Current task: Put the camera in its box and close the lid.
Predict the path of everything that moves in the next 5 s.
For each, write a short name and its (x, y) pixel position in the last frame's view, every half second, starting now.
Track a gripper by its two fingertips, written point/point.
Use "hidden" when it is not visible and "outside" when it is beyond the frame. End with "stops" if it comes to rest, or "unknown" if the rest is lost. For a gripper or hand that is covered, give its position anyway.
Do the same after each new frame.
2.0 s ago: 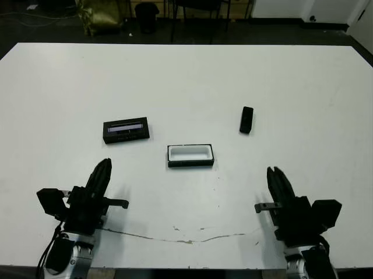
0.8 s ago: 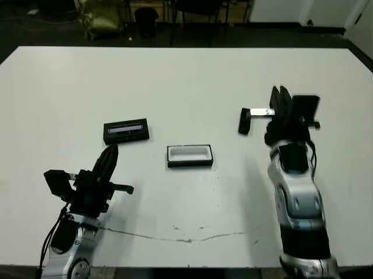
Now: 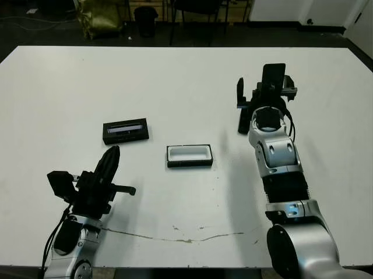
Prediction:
small black camera: (245, 121) (245, 121) hidden hidden (245, 121) (245, 121) (246, 121) (247, 121) (248, 121) (241, 88) (214, 90)
right gripper: (241, 77)/(287, 75) (235, 87)/(280, 88) (230, 94)/(273, 101) (229, 103)/(270, 111) (228, 112)/(268, 119) (230, 118)/(262, 123) (238, 119)/(256, 123) (241, 120)/(254, 123) (242, 120)/(254, 124) (236, 92)/(250, 90) (213, 98)/(224, 87)

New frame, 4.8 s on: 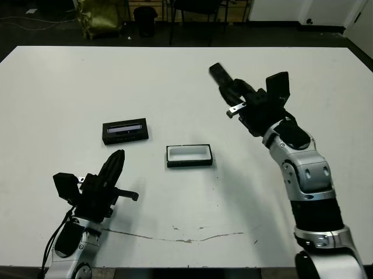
small black camera: (224, 79) (198, 106) (197, 120) (197, 133) (191, 143) (188, 148) (188, 150) stops
right gripper: (221, 86)/(235, 79) (200, 115)/(208, 100) (201, 127)/(205, 112) (202, 138)/(203, 123) (195, 148)/(195, 133) (191, 153)/(191, 139) (192, 155)/(192, 140) (191, 157)/(192, 143) (189, 159)/(190, 145) (186, 160)/(186, 145) (183, 170)/(179, 147)

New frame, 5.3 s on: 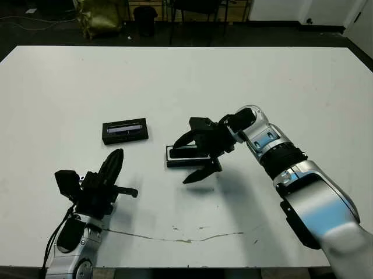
left gripper: (118, 149)/(122, 149) (118, 150)/(122, 149) (115, 148)/(119, 148) (109, 145)/(113, 145) (103, 141)/(107, 142) (82, 97)/(87, 99) (104, 74)/(118, 101) (116, 90)/(126, 124) (118, 98)/(129, 127) (117, 98)/(130, 126) (122, 102)/(133, 130)
right gripper: (183, 183)/(173, 148) (191, 144)/(189, 105) (206, 132)/(209, 100) (228, 137)/(232, 121) (249, 143)/(255, 141) (256, 143)/(262, 141) (262, 144)/(269, 143) (268, 146)/(274, 145) (273, 147)/(279, 146) (274, 150)/(280, 149) (279, 153)/(285, 151)

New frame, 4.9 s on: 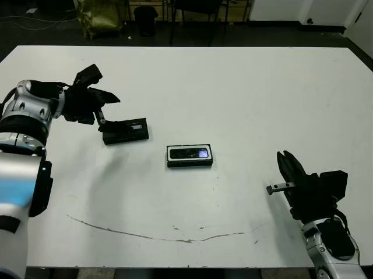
black box lid: (126, 131) (126, 131) (126, 131) (126, 129) (128, 128) (128, 129) (128, 129) (128, 134) (152, 142) (160, 134) (166, 124)
left gripper: (121, 101)/(133, 128) (129, 106)/(131, 137) (127, 112)/(131, 141) (125, 115)/(131, 142) (124, 117)/(131, 142) (123, 119)/(128, 141) (122, 122)/(126, 140) (122, 127)/(125, 144) (142, 130)/(146, 147) (153, 124)/(155, 138) (158, 117)/(160, 135)
right gripper: (278, 152)/(284, 151) (283, 156)/(289, 155) (285, 155)/(291, 154) (287, 159)/(294, 158) (293, 158)/(299, 158) (295, 160)/(302, 160) (298, 163)/(305, 162) (291, 168)/(298, 167) (274, 167)/(281, 166) (274, 170)/(280, 170) (270, 171)/(277, 171)

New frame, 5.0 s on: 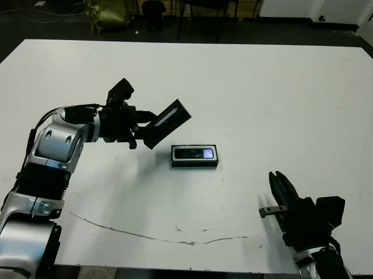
black box lid: (166, 124) (177, 144) (179, 145) (185, 143) (189, 143) (190, 142) (191, 143) (190, 144) (191, 145) (192, 147) (194, 149)
left gripper: (158, 117)/(160, 135) (169, 137)/(171, 152) (174, 135)/(174, 153) (180, 134)/(180, 151) (184, 134)/(184, 151) (186, 131)/(184, 152) (188, 132)/(185, 152) (187, 133)/(185, 153) (187, 134)/(185, 155) (189, 135)/(187, 156) (191, 138)/(189, 158)
right gripper: (270, 171)/(277, 171) (269, 169)/(276, 169) (269, 170)/(275, 170) (268, 172)/(274, 172) (267, 174)/(273, 174) (266, 174)/(273, 174) (265, 175)/(272, 175) (265, 176)/(271, 176) (266, 178)/(272, 177) stops

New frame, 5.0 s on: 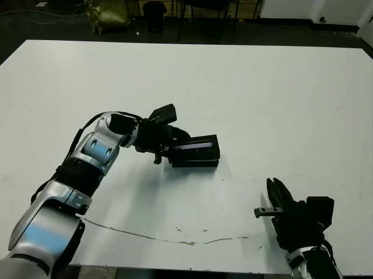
left gripper: (191, 138)/(189, 158) (191, 138)/(189, 158) (192, 139)/(190, 159) (194, 139)/(190, 161) (197, 139)/(193, 163) (200, 139)/(196, 164) (202, 141)/(202, 167) (203, 143)/(208, 170) (204, 145)/(214, 173) (193, 60)/(185, 94) (183, 103)/(168, 138)
right gripper: (268, 178)/(274, 178) (267, 177)/(273, 176) (268, 178)/(274, 178) (268, 178)/(274, 177) (268, 178)/(274, 178) (268, 178)/(274, 178) (267, 178)/(273, 178) (266, 177)/(273, 177) (266, 177)/(272, 177) (263, 173)/(269, 172) (259, 177)/(265, 176)

